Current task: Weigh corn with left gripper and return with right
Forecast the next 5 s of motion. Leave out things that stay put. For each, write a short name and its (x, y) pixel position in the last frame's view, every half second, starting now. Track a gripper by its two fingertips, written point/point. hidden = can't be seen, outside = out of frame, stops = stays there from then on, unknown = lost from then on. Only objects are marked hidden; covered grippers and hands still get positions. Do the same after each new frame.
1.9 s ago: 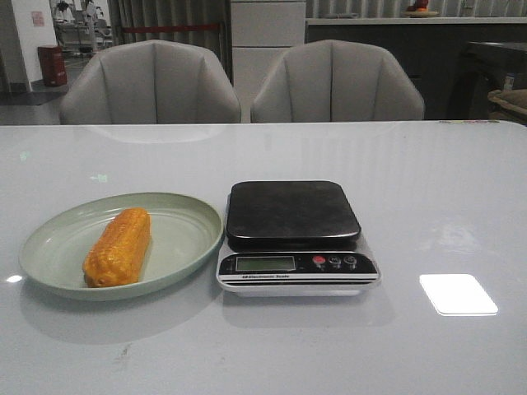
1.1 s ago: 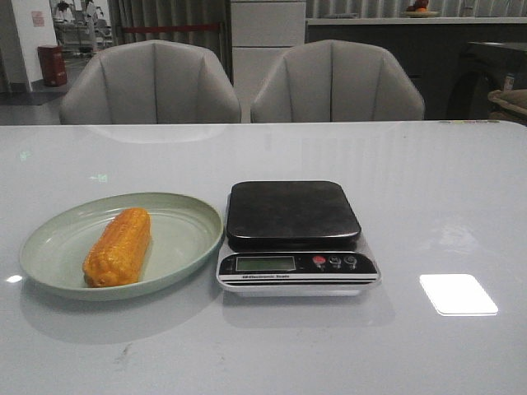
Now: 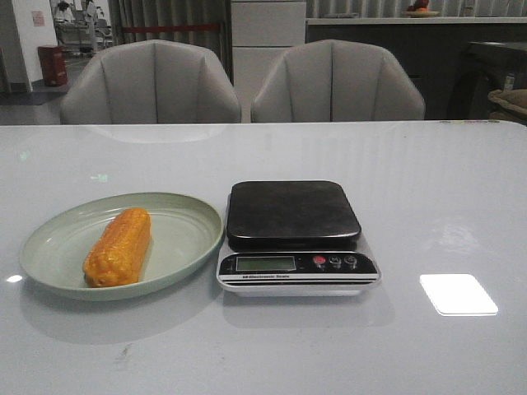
orange corn cob: (118, 247) (118, 247) (118, 247) (118, 247) (130, 227) (217, 196) (279, 195) (290, 207) stops
robot's left gripper: outside outside (39, 146)/(102, 145) (102, 219)/(161, 220) (123, 266)/(161, 266) (230, 168)/(259, 164) (293, 223)/(331, 219) (269, 146)/(319, 143) (115, 54)/(171, 49) outside outside

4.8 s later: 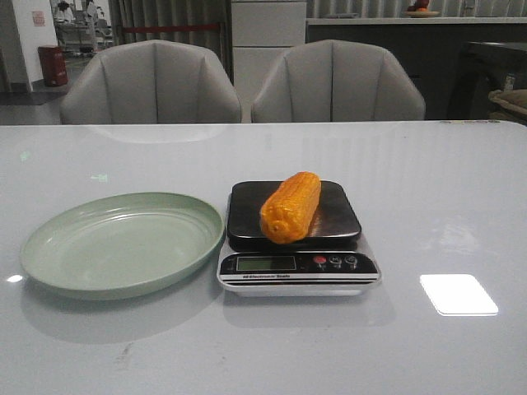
orange corn cob: (290, 207) (290, 207) (290, 207) (290, 207) (290, 207) (290, 207) (290, 207) (263, 196) (199, 170) (150, 214) (113, 247)
robot's right gripper: outside outside outside outside outside (341, 89)/(409, 117) (256, 168)/(318, 186) (263, 222)/(308, 226) (166, 180)/(214, 187) (90, 243)/(138, 250) (72, 228)/(142, 237)

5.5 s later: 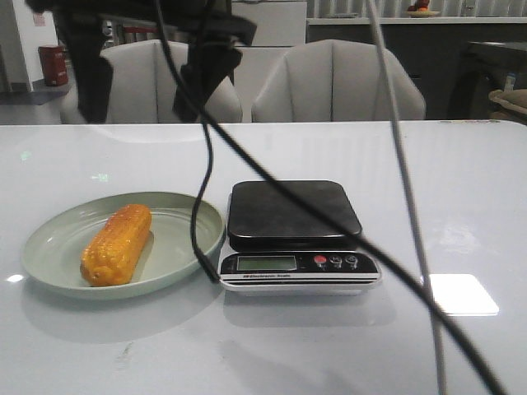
robot's right gripper: (91, 142)/(166, 140) (226, 75)/(294, 78) (428, 94)/(500, 94) outside outside outside outside outside outside outside outside

